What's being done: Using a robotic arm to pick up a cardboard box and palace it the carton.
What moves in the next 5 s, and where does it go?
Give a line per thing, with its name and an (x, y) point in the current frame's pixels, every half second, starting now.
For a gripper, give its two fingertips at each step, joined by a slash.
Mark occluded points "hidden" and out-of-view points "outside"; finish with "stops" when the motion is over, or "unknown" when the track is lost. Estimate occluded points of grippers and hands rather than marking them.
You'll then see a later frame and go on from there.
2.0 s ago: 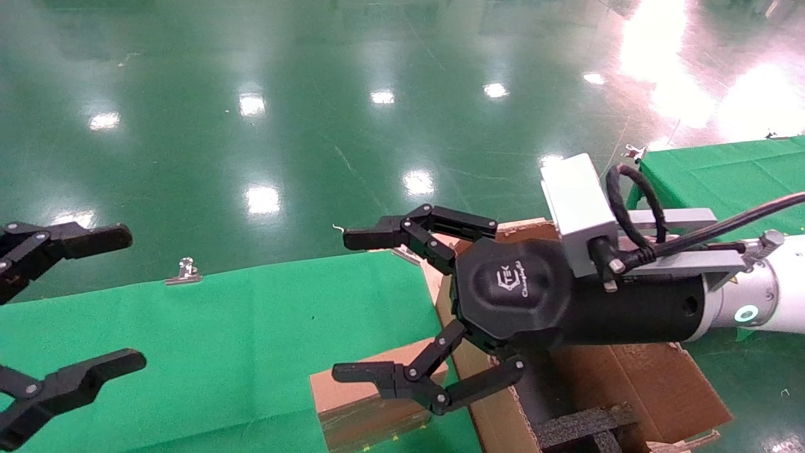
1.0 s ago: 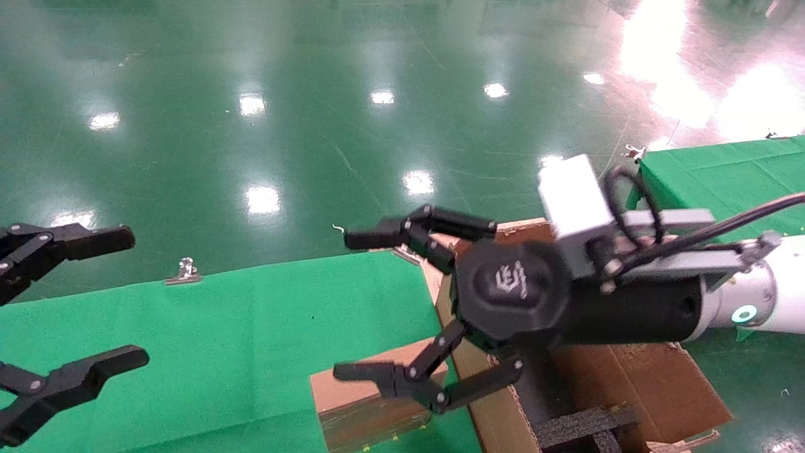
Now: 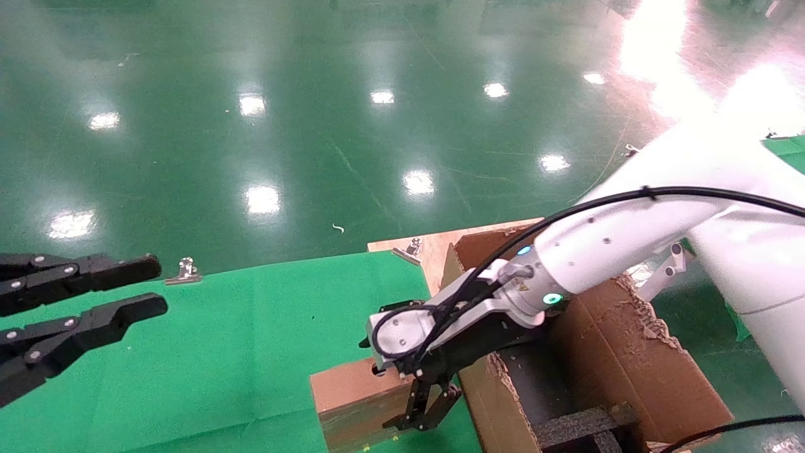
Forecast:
small brown cardboard box: (379, 399) (379, 399) (379, 399) (374, 377) (369, 349) (365, 216) (481, 194) (601, 286) (615, 297) (629, 308) (633, 315)
robot's left gripper: (63, 322)/(57, 281) (64, 306)/(62, 294) (64, 313)/(60, 287) (56, 340)/(47, 269) (42, 364)/(29, 257) (36, 372)/(23, 254) stops
robot's right gripper: (390, 418)/(369, 356) (404, 414)/(377, 358) (401, 413)/(377, 360) (395, 407)/(377, 370) (382, 368)/(375, 349) (384, 223)/(381, 207) (495, 190)/(495, 176) (602, 260)/(604, 248) (616, 279)/(619, 268) (621, 283)/(628, 277) (629, 292)/(637, 288)

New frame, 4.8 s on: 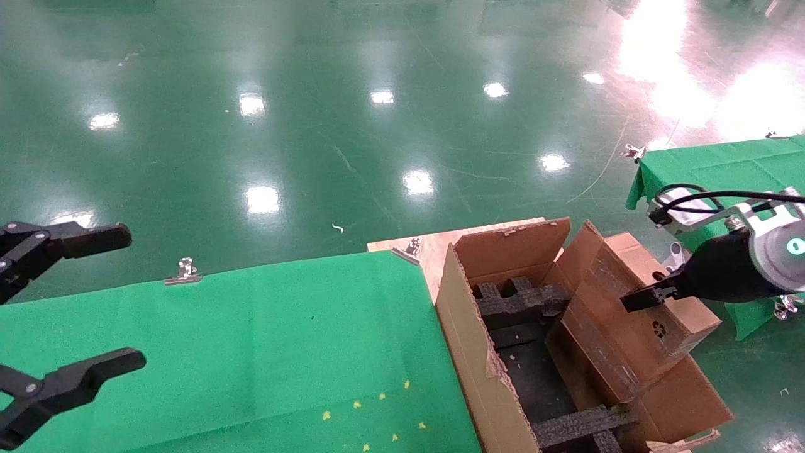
small brown cardboard box: (638, 315) (627, 315) (619, 320) (613, 329) (602, 340) (593, 349) (589, 357) (584, 362) (579, 365) (573, 368) (572, 369)
robot's right gripper: (631, 290)/(639, 286) (627, 290)/(635, 287) (635, 291)/(644, 288) (618, 303)/(627, 300) (600, 321)/(607, 318) (589, 338)/(596, 334) (587, 350)/(594, 346) (585, 349)/(596, 343) (578, 339)/(601, 326) (532, 262)/(567, 244) (442, 220)/(481, 202)

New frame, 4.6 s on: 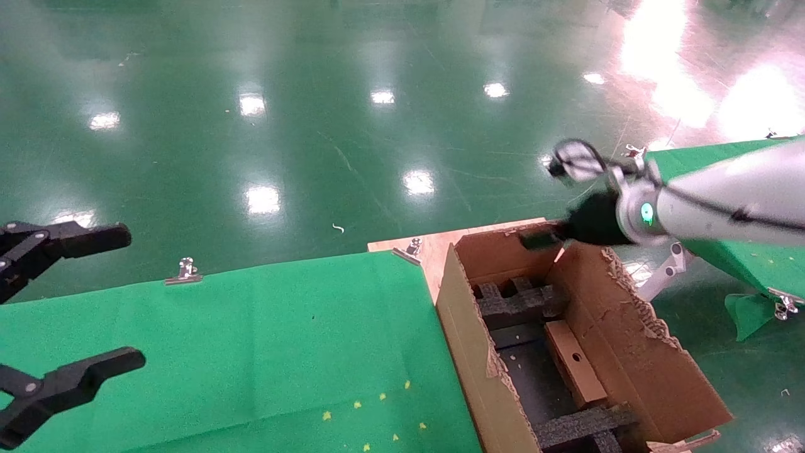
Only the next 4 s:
robot's right gripper: (514, 247)/(550, 229) (434, 218)/(472, 201) (413, 235)/(449, 214) (376, 275)/(406, 239) (348, 313)/(369, 256) (335, 346)/(345, 261) (339, 367)/(342, 257) stops

